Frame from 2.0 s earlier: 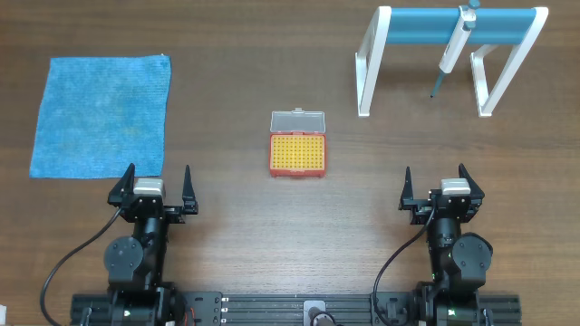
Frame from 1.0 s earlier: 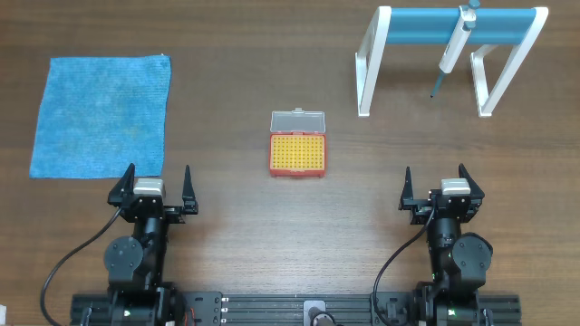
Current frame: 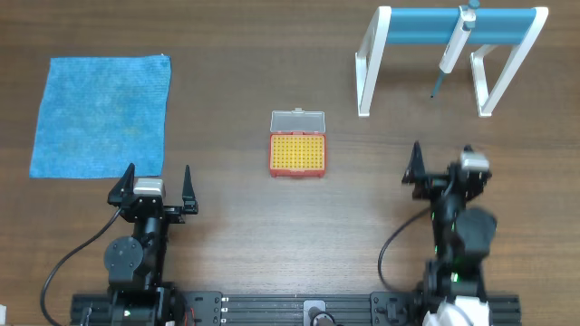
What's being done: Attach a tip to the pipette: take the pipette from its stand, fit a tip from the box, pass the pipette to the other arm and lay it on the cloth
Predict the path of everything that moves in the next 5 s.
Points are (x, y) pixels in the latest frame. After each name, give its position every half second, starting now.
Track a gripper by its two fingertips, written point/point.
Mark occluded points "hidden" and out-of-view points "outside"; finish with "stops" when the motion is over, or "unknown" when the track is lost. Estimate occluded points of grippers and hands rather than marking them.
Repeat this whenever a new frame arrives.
white and blue pipette: (456, 45) (456, 45) (456, 45) (456, 45) (446, 49) (396, 74) (346, 99) (305, 120) (301, 122) (298, 124) (296, 125)
right gripper: (417, 141)/(468, 145) (422, 52)/(472, 52) (430, 49)/(469, 50) (438, 46)/(465, 48) (434, 50)/(452, 51) (381, 76)/(402, 76) (329, 102)/(353, 101) (287, 124)/(312, 122) (284, 127)/(309, 123) (282, 129)/(306, 124) (280, 129)/(305, 125)

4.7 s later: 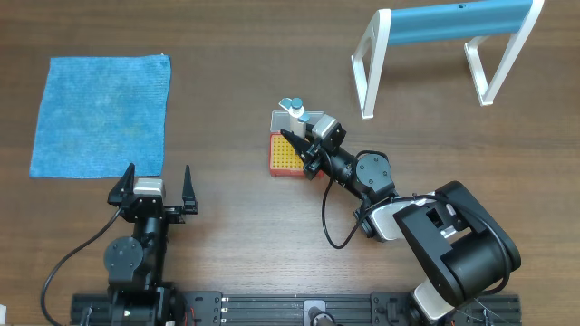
white and blue pipette: (297, 125) (296, 125) (295, 124) (295, 126) (296, 120) (269, 113) (271, 115) (272, 116) (264, 127) (256, 139) (203, 126)
yellow pipette tip: (296, 155) (296, 155) (296, 156) (296, 156) hidden hidden hidden (288, 192) (284, 205) (279, 218) hidden
left gripper: (132, 164)/(188, 165) (132, 164)/(188, 165) (132, 164)/(188, 165) (132, 164)/(188, 165) (132, 164)/(188, 165) (132, 164)/(188, 165) (180, 172)/(213, 177) (228, 180)/(239, 188) (249, 154)/(254, 165) (270, 128)/(268, 141) (215, 109)/(218, 119)
right gripper: (281, 129)/(305, 125) (280, 129)/(304, 125) (278, 129)/(303, 125) (278, 131)/(304, 127) (280, 126)/(305, 120) (256, 129)/(280, 117) (256, 131)/(279, 121) (255, 132)/(277, 125) (248, 147)/(265, 138) (241, 162)/(253, 151) (280, 165)/(292, 160)

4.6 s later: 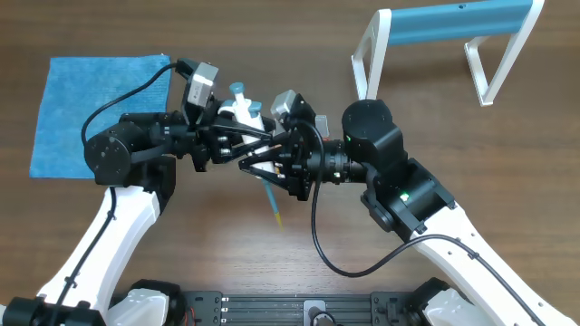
white and blue pipette: (255, 141) (190, 122) (126, 103) (62, 84) (72, 92) (83, 101) (93, 109) stops
yellow pipette tip: (278, 221) hidden hidden hidden hidden hidden hidden (94, 168) stops
left gripper: (275, 122)/(271, 137) (201, 106)/(204, 114) (127, 90)/(137, 92) (53, 74)/(71, 70) (59, 83)/(88, 79) (66, 91)/(105, 89) (72, 100)/(121, 99) (61, 140)/(123, 139) (103, 216)/(157, 205) (125, 230)/(172, 218) (120, 161)/(169, 162)
right gripper: (239, 165)/(251, 154) (290, 165)/(302, 161) (341, 165)/(353, 169) (391, 165)/(404, 177) (391, 166)/(404, 178) (391, 168)/(405, 180) (391, 169)/(405, 181) (423, 183)/(467, 189) (443, 211)/(495, 214) (446, 218)/(496, 221) (446, 218)/(496, 221)

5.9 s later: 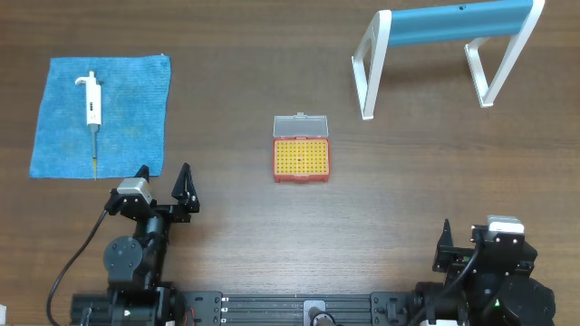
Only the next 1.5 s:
right gripper: (446, 218)/(496, 221) (432, 201)/(482, 202) (419, 183)/(468, 183) (405, 166)/(454, 164)

